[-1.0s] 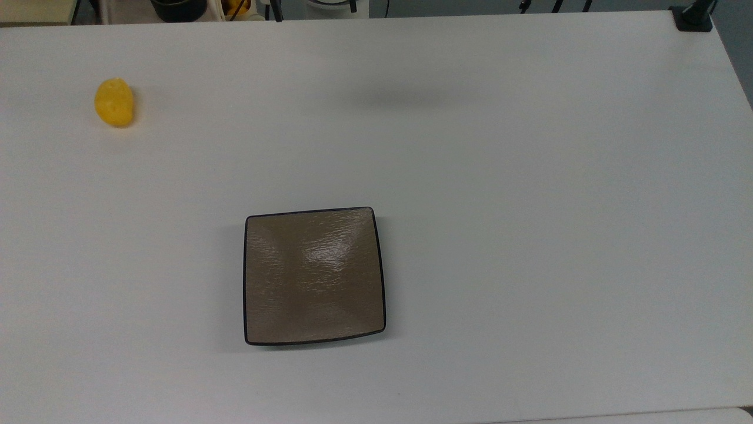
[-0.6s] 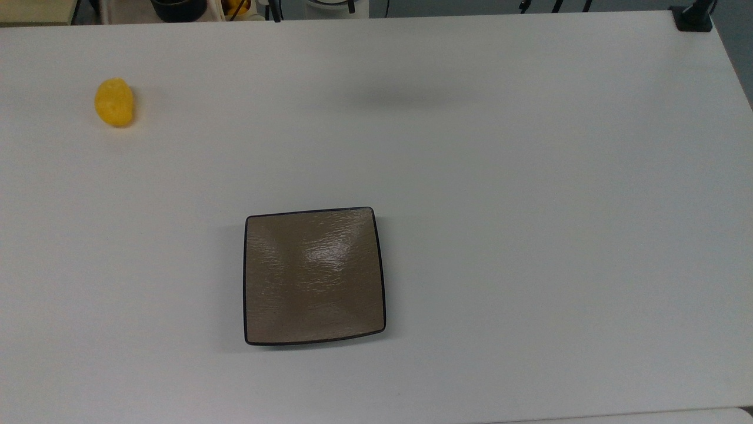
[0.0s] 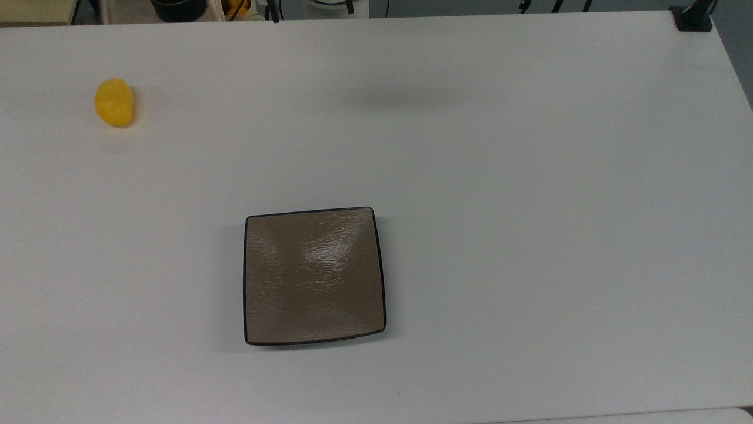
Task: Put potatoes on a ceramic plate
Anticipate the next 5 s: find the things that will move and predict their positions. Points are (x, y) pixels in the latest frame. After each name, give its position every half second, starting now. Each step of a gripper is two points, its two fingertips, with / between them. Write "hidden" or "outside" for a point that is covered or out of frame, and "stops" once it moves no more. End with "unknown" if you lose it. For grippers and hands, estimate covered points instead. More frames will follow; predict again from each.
yellow potato: (115, 102) (115, 102) (115, 102) (115, 102) (115, 102) (115, 102) (115, 102) (115, 102) (115, 102) (116, 101) (108, 83)
gripper: (279, 17)/(346, 9) (268, 22)/(334, 11) (228, 18)/(293, 3) (149, 14)/(213, 2) (112, 52)/(171, 43) (94, 76)/(151, 71) (86, 92)/(141, 88) (83, 101)/(135, 97) (94, 105)/(137, 101) (98, 105)/(132, 102) (89, 87)/(126, 84)

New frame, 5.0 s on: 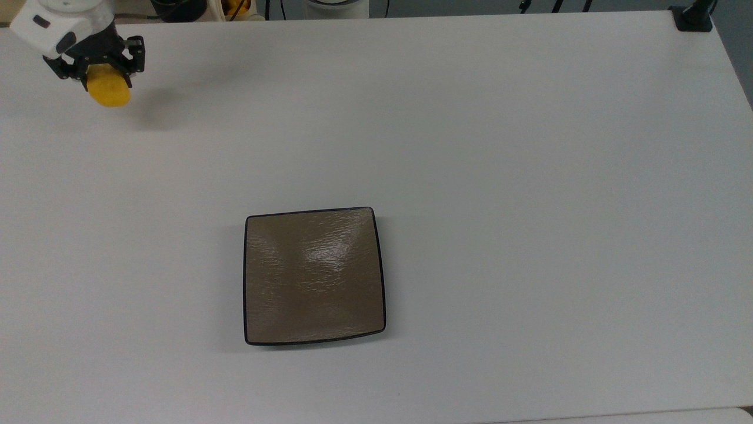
yellow potato: (108, 82) (139, 68) (194, 81) (240, 165) (277, 237) (294, 266) (299, 279) (303, 278) stops
gripper: (89, 87)/(126, 84) (121, 75)/(161, 69) (175, 88)/(218, 82) (223, 180)/(266, 177) (259, 244)/(298, 240) (277, 272)/(314, 270) (275, 272)/(326, 270) (277, 260)/(336, 256) (252, 141)/(317, 135) outside outside

